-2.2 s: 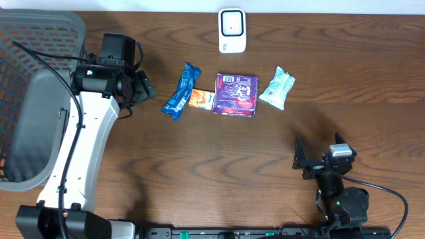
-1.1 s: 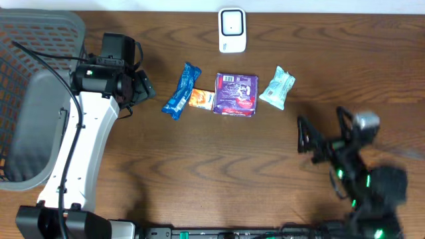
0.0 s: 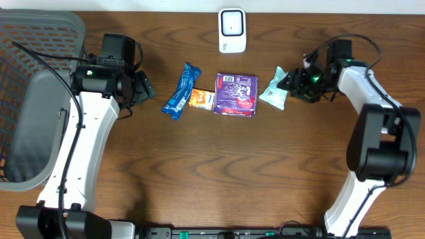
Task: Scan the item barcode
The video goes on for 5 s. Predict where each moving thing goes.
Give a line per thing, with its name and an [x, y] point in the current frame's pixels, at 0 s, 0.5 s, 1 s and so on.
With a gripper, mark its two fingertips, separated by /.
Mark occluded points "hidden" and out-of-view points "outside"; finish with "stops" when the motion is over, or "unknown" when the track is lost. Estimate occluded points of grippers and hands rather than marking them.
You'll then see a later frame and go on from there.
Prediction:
mint green wipes packet: [278, 88] [276, 87] [291, 91] [292, 91] [295, 91] [308, 94] [325, 91] [311, 94] stops
robot's right gripper: [278, 85]/[290, 93] [281, 92]/[281, 92] [313, 90]/[313, 90] [310, 82]/[324, 88] [289, 91]/[298, 96] [303, 94]/[303, 95] [340, 92]/[340, 92] [300, 96]/[315, 97] [296, 60]/[317, 65] [295, 90]/[313, 91] [301, 96]/[319, 94]

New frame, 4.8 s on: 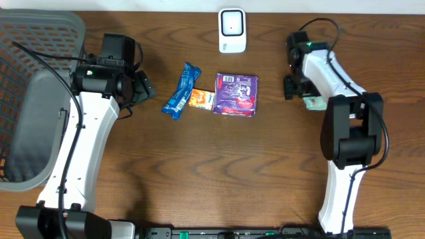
mint green wipes packet: [311, 92] [312, 92] [299, 81] [294, 74] [314, 88] [321, 92] [318, 87] [315, 81] [318, 82] [326, 90] [331, 94]
robot's right gripper: [295, 97]/[315, 95] [315, 96]/[315, 96] [293, 73]/[293, 73] [282, 83]/[282, 83] [327, 70]/[342, 84] [331, 85]/[342, 91] [324, 93]/[334, 98] [317, 72]/[328, 76] [301, 62]/[315, 69] [306, 81]/[322, 88] [316, 81]/[344, 88]

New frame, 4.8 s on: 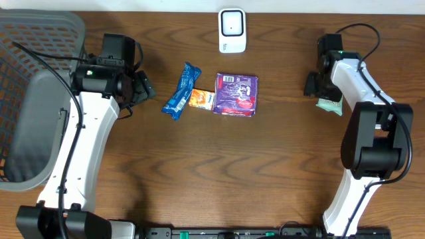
mint green wipes packet: [331, 94] [331, 94] [328, 93] [323, 91] [314, 90] [314, 90] [315, 91] [316, 93] [316, 93] [318, 87] [320, 81]
robot's right gripper: [312, 92]/[330, 96] [340, 82]/[363, 91] [324, 87]/[348, 97] [301, 79]/[324, 83] [304, 75]/[330, 77] [304, 98]/[329, 98] [305, 83]/[324, 87] [307, 88]/[323, 91] [308, 89]/[323, 92] [313, 76]/[327, 77] [321, 74]/[337, 74]

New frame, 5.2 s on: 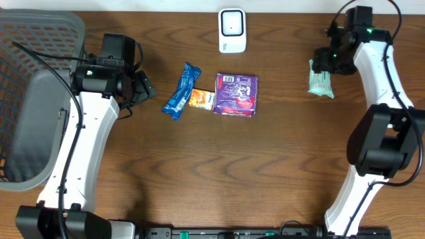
purple and red pouch: [236, 95] [236, 95] [236, 96] [250, 91] [291, 73] [279, 75] [248, 84] [241, 86] [240, 86] [240, 85] [233, 50]
robot's right gripper: [312, 67]/[332, 68] [258, 73]/[277, 74] [246, 97]/[256, 99] [262, 89]/[262, 89] [308, 71]/[308, 71] [284, 81]/[285, 80] [232, 94]/[259, 87] [248, 66]/[278, 66] [249, 83]/[264, 87] [251, 91]/[252, 91] [253, 38]/[254, 39]

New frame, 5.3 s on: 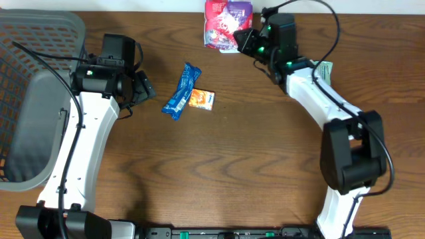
mint green wipes packet: [321, 78] [321, 78] [321, 78] [321, 78] [321, 78] [321, 78] [322, 79] [322, 79] [294, 71] [261, 45] [244, 17]
purple and red pouch: [228, 25] [291, 32] [381, 60] [418, 94] [422, 113] stops
robot's right gripper: [238, 33]/[239, 34] [291, 36]/[292, 37] [403, 71]/[404, 72] outside [370, 76]/[383, 93] [325, 82]/[345, 92] [314, 71]/[335, 82] [321, 74]/[333, 80] [293, 75]/[294, 75] [256, 36]/[256, 36] [246, 19]/[247, 19]

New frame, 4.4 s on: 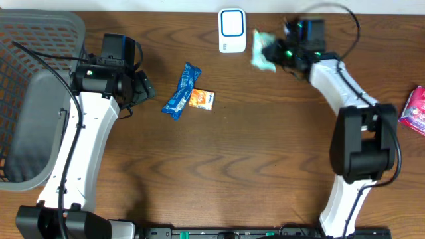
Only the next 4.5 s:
mint green wipes packet: [264, 51] [247, 23] [241, 18] [285, 34] [342, 46] [306, 33] [242, 22] [266, 18] [349, 46] [387, 90]
robot's right gripper: [263, 47]/[263, 47] [245, 20]/[246, 20] [241, 17]/[241, 17] [282, 26]/[282, 26] [370, 56]/[371, 56] [292, 17]/[292, 17] [239, 26]/[239, 26] [247, 24]/[248, 24] [359, 44]/[359, 44] [395, 80]/[415, 93]

